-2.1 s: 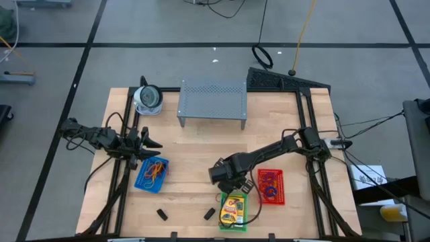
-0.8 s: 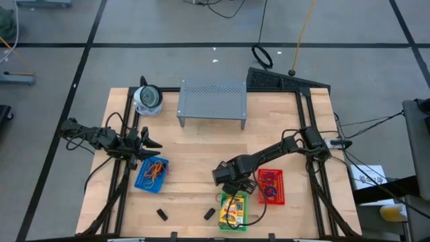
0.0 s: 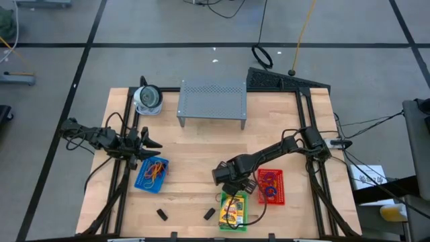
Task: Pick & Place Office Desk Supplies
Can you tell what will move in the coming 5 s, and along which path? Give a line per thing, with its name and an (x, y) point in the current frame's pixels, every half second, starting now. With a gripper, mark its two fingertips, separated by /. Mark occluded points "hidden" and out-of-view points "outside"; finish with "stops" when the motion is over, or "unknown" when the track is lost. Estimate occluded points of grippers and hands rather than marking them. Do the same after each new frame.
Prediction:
red rubber band: (221, 197) (221, 197) (221, 197) (220, 191) (214, 180) (203, 166) (189, 170) (170, 175) (156, 176) (153, 175) (153, 173)
robot's right gripper: (237, 184)/(229, 178) (234, 183)/(231, 181) (232, 182)/(232, 182) (228, 177)/(228, 177) (219, 164)/(219, 164) (204, 158)/(204, 158) (185, 159)/(185, 159) (167, 164)/(167, 164) (152, 169)/(152, 169) (150, 163)/(150, 163) (150, 164)/(150, 164)

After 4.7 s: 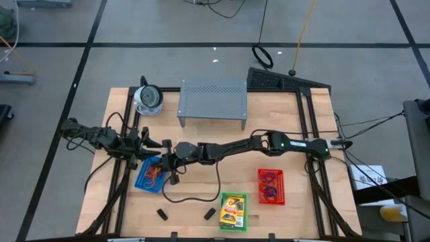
robot's right gripper: (151, 165)/(151, 165) (150, 163)/(150, 163) (152, 164)/(152, 164) (152, 165)/(152, 164) (154, 167)/(153, 163) (154, 169)/(153, 164) (160, 177)/(158, 172) (182, 198)/(179, 193) (188, 220)/(184, 216) (188, 224)/(184, 220) (192, 218)/(189, 214)

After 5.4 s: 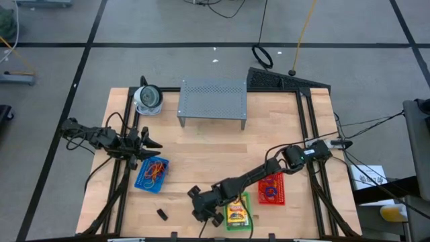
small black rectangular piece: hidden hidden hidden hidden hidden hidden hidden (189, 210) (176, 193) (160, 172) (148, 170)
robot's right gripper: (197, 216)/(194, 212) (197, 215)/(194, 211) (206, 219)/(202, 215) (207, 220)/(204, 215) (212, 220)/(205, 210) (213, 218)/(207, 210) (208, 215)/(207, 213) (198, 213)/(198, 213) (176, 194)/(176, 194) (162, 168)/(162, 168) (147, 172)/(147, 172)

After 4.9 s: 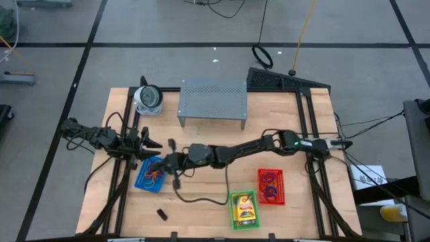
small black rectangular piece: (150, 168) (145, 173) (150, 167) (152, 165) (152, 165) (154, 165) (157, 171) (159, 177) stops
robot's right gripper: (152, 168)/(152, 168) (144, 170)/(144, 170) (150, 163)/(150, 163) (152, 163)/(152, 163) (152, 162)/(152, 162) (154, 163)/(154, 163) (155, 166)/(155, 161) (155, 167)/(155, 161) (163, 171)/(162, 166) (201, 157)/(200, 151) (236, 155)/(235, 149)

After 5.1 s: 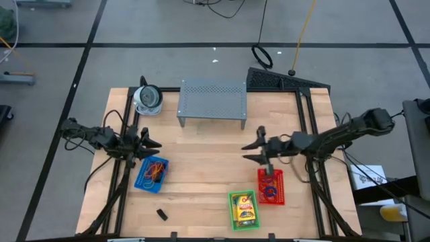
robot's left gripper: (162, 147)/(160, 152) (162, 146)/(159, 152) (162, 147)/(159, 153) (166, 150)/(164, 156) (169, 156)/(166, 162) (171, 161)/(169, 167) (170, 160)/(171, 165) (167, 194)/(166, 202) (174, 220)/(169, 228) (166, 213)/(161, 223) (162, 211)/(157, 220)
robot's right gripper: (242, 155)/(241, 148) (263, 153)/(261, 148) (272, 149)/(270, 144) stops

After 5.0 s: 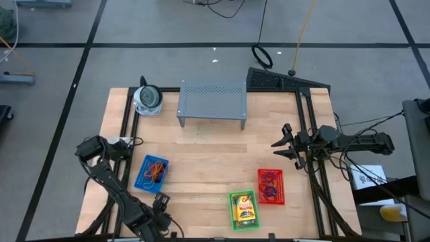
robot's left gripper: (162, 211)/(157, 220) (164, 211)/(161, 217) (163, 215)/(163, 215) (170, 217)/(170, 217) (169, 188)/(169, 188) (155, 171)/(155, 171) (149, 171)/(150, 172) (148, 173)/(149, 174) (146, 171)/(153, 177) (165, 170)/(169, 179) (176, 165)/(179, 174)

